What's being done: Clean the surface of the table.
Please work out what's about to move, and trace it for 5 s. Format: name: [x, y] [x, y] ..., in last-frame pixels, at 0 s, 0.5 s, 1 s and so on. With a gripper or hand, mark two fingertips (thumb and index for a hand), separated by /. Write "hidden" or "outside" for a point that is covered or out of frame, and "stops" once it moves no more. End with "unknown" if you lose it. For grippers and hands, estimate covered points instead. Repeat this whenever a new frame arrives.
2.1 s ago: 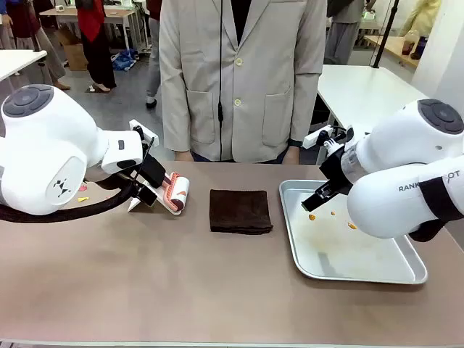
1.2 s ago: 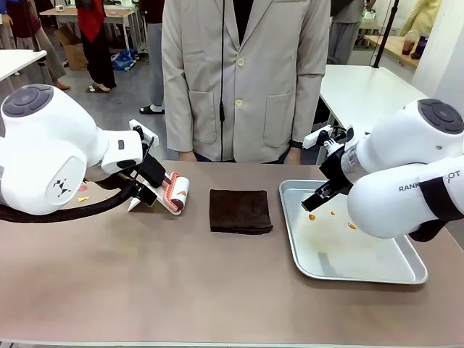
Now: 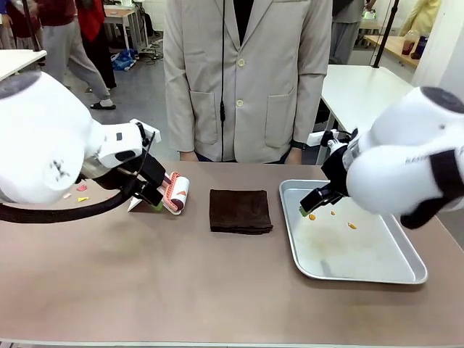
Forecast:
robot's left gripper: [159, 208]/[134, 195] [116, 157]/[95, 167] outside outside outside outside [18, 96]/[6, 124] [108, 122]/[80, 134] [125, 138]/[97, 147] [128, 138]/[100, 148] [142, 144]/[117, 158]
robot's right gripper: [328, 203]/[301, 211] [340, 178]/[322, 160] [443, 158]/[444, 124] outside outside outside [423, 159]/[406, 134] [335, 168]/[306, 162] [304, 195]/[273, 189] [302, 199]/[270, 192] [284, 203]/[252, 198]

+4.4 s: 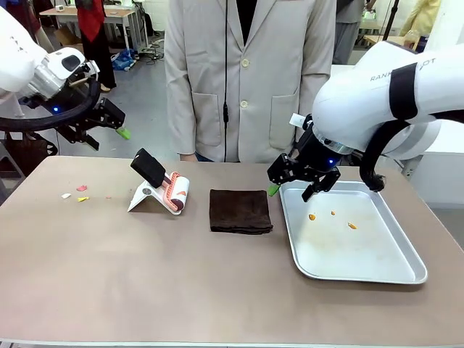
pink lint roller with black handle: [163, 182] [163, 182] [163, 182] [163, 182] [163, 182] [163, 182] [164, 182] [165, 181] [165, 181] [164, 165] [148, 142]
dark brown cloth: [240, 212] [240, 212] [240, 212] [240, 212] [240, 212] [240, 212] [240, 212] [240, 212] [240, 212] [243, 204] [259, 189]
robot's left gripper: [128, 139]/[100, 148] [137, 142]/[111, 155] [154, 150]/[130, 166] [161, 152]/[138, 167] [162, 155]/[137, 170] [162, 156]/[137, 170] [156, 165]/[150, 168] [154, 164]/[148, 167] [154, 164]/[148, 167] [154, 151]/[148, 155] [146, 126]/[143, 131]
robot's right gripper: [302, 199]/[270, 192] [291, 203]/[258, 198] [268, 205]/[237, 200] [268, 207]/[238, 203] [267, 211]/[237, 206] [267, 210]/[237, 205] [255, 210]/[247, 209] [253, 208]/[246, 207] [251, 208]/[247, 207] [250, 194]/[246, 192] [248, 163]/[246, 160]

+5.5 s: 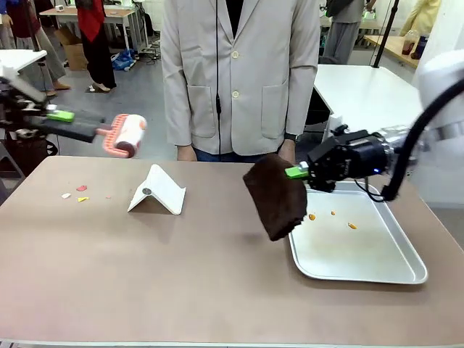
pink lint roller with black handle: [98, 131] [16, 155] [26, 165] [29, 164] [29, 165] [29, 165] [29, 165] [29, 165] [29, 165] [22, 177] [23, 190]
dark brown cloth: [277, 196] [365, 180] [427, 187] stops
hand on the left: [196, 164]/[189, 174] [196, 164]/[190, 174] [199, 164]/[192, 174] [200, 164]/[194, 174] [201, 164]/[194, 174] [173, 152]/[157, 159] [146, 141]/[120, 145] [144, 141]/[115, 146] [146, 142]/[117, 146] [146, 143]/[117, 146] [142, 144]/[114, 147]
hand on the right: [278, 162]/[283, 172] [278, 162]/[283, 173] [279, 163]/[284, 173] [281, 165]/[286, 175] [281, 165]/[286, 175] [283, 166]/[288, 176] [285, 167]/[290, 177] [290, 168]/[295, 179] [294, 170]/[299, 181] [294, 170]/[299, 181] [290, 170]/[295, 180]
robot's left gripper: [70, 120]/[71, 128] outside outside outside outside outside outside outside outside outside outside
robot's right gripper: [288, 180]/[288, 176] [375, 165]/[376, 160] [434, 172]/[436, 167] stops

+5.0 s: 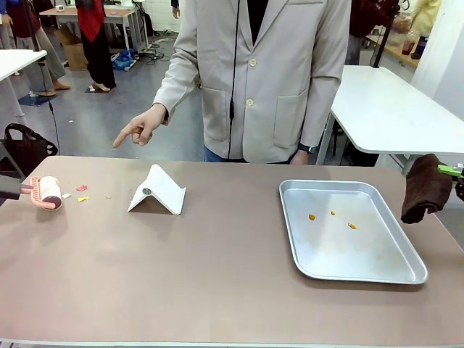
pink lint roller with black handle: [23, 190] [31, 191] [40, 191] [55, 189] [76, 186] [91, 183] [78, 168] [51, 162] [26, 170] [0, 177] [0, 178]
pink paper scrap: [82, 188] [82, 188] [82, 188] hidden [107, 172] [116, 172] [110, 153] [79, 146] [40, 156] [1, 165] [2, 165]
yellow paper scrap: [83, 199] [83, 199] [83, 199] hidden [109, 183] [119, 183] [113, 167] hidden hidden hidden hidden
hand on the left: [142, 144]/[114, 147] [147, 144]/[123, 149] [157, 148]/[139, 154] [189, 164]/[180, 174] outside [191, 172]/[184, 181] [199, 170]/[193, 180] [205, 169]/[198, 179] stops
robot's left gripper: outside [3, 185]/[0, 192] [16, 183]/[13, 190] [33, 183]/[30, 190] [55, 180]/[52, 186] [77, 177]/[74, 183] [69, 169]/[66, 175] outside/[3, 169] outside outside outside

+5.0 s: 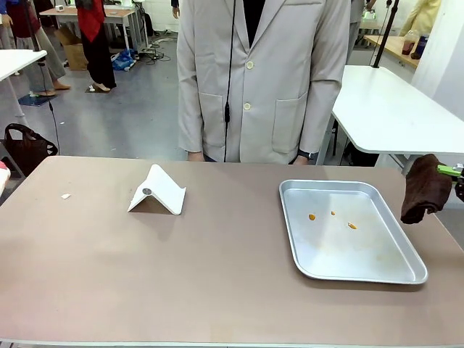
pink lint roller with black handle: [0, 178] [4, 170] [15, 180] [27, 187] [40, 187] [53, 188] [34, 188] [14, 188] [2, 190] [0, 194] [0, 195]
pink paper scrap: [2, 165] [28, 154] [44, 166] hidden hidden hidden hidden hidden [13, 166] [9, 170] [9, 171]
yellow paper scrap: hidden [36, 164] [47, 177] hidden hidden hidden hidden hidden hidden hidden hidden
robot's left gripper: outside outside outside [1, 188]/outside [6, 187]/[3, 194] [31, 183]/[28, 189] [50, 168]/[48, 174] outside outside outside outside

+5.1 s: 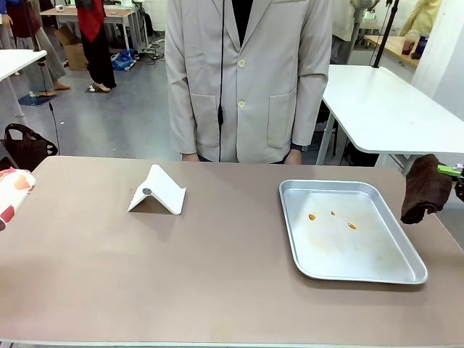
dark brown cloth: [426, 188] [407, 199] [387, 210] [378, 219] [364, 221] [352, 221] [334, 222] [310, 225] [319, 233] [344, 241] [348, 227]
robot's right gripper: [435, 175]/[437, 170] [424, 182]/[425, 178] [390, 193]/[388, 191] [382, 205]/[379, 203] [358, 213]/[355, 211] [345, 214]/[342, 212] [324, 212]/[321, 210] [298, 221]/[295, 220] [307, 231]/[305, 231] [331, 240]/[329, 239] [347, 226]/[344, 225]

